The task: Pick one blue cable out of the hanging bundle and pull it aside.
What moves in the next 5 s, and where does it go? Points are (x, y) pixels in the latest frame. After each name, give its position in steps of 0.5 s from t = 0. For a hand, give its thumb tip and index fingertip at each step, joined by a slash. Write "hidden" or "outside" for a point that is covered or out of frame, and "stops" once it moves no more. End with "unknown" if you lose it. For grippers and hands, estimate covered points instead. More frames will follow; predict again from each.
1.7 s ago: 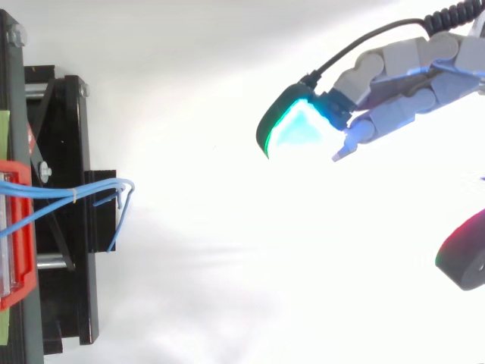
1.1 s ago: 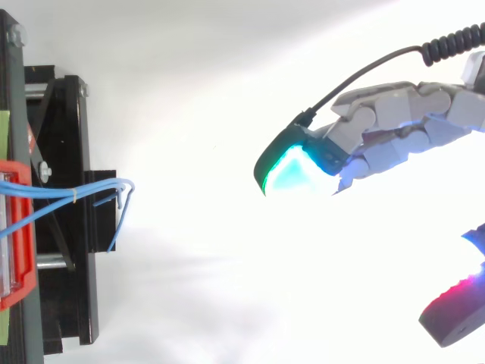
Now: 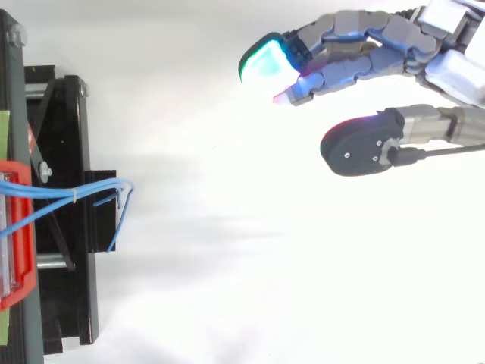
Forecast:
blue cable: (82, 190) (82, 190) (82, 190) (82, 190) (82, 190) (82, 190) (82, 190) (82, 192) (82, 194) (83, 199) (84, 204)
blue cable: (74, 193) (74, 193) (74, 193) (74, 193) (74, 193) (74, 193) (74, 193) (74, 195) (74, 196) (75, 200) (76, 205)
blue cable: (71, 199) (71, 199) (71, 199) (71, 199) (71, 199) (71, 199) (71, 199) (71, 201) (71, 203) (72, 207) (73, 211)
robot hand with glowing fingertips: (321, 133)/(250, 89) (292, 141)/(227, 91) (263, 149)/(205, 93) (219, 149)/(175, 96) (172, 177)/(132, 122) (143, 197)/(103, 142) (115, 211)/(76, 158) (104, 224)/(67, 175) (96, 233)/(60, 190) (91, 241)/(59, 208) (94, 248)/(66, 224)

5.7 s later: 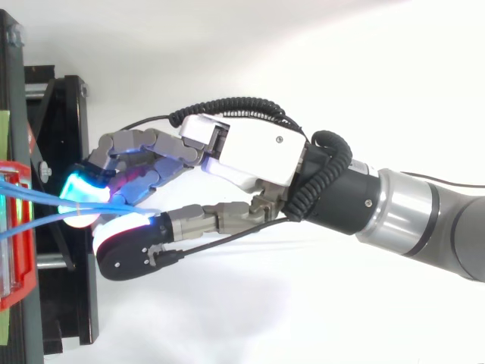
blue cable: (88, 206) (89, 207) (89, 208) (89, 216) (89, 224) (93, 228) (96, 228) stops
blue cable: (79, 206) (79, 207) (80, 208) (81, 217) (83, 226) (85, 231) (86, 232) (86, 234) (86, 236) (86, 238) (86, 244)
blue cable: (76, 214) (76, 217) (77, 220) (78, 227) (80, 237) (83, 250) (85, 256) stops
robot hand with glowing fingertips: (95, 241)/(71, 223) (92, 238)/(68, 222) (89, 235)/(65, 221) (89, 234)/(68, 232) (88, 233)/(70, 246) (98, 239)/(78, 248) (104, 242)/(92, 250) (107, 247)/(95, 251) (109, 252)/(95, 251) (110, 257)/(95, 252) (114, 264)/(99, 257)

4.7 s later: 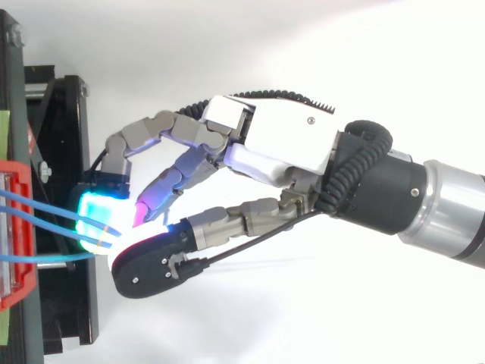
blue cable: (99, 225) (100, 230) (100, 230) (102, 227) (104, 225) (105, 226) (105, 230) (107, 229) (111, 230) (117, 229) (132, 219)
blue cable: (86, 239) (86, 247) (86, 250) (87, 249) (88, 247) (87, 250) (85, 256) (85, 256) (86, 257) (85, 255) (80, 242)
robot hand with glowing fingertips: (110, 256)/(95, 252) (116, 268)/(102, 260) (124, 281)/(99, 260) (120, 269)/(102, 257) (117, 257)/(104, 254) (119, 261)/(103, 254) (125, 274)/(99, 257) (119, 246)/(103, 258) (116, 240)/(107, 259) (119, 240)/(115, 260) (144, 228)/(139, 253)

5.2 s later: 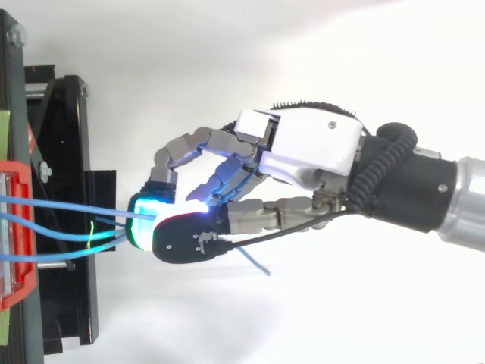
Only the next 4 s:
blue cable: (138, 215) (151, 211) (152, 210) (136, 217) (125, 220) stops
robot hand with glowing fingertips: (155, 224)/(149, 250) (172, 218)/(165, 245) (186, 219)/(175, 243) (195, 229)/(178, 248) (209, 234)/(188, 250) (216, 234)/(195, 251) stops

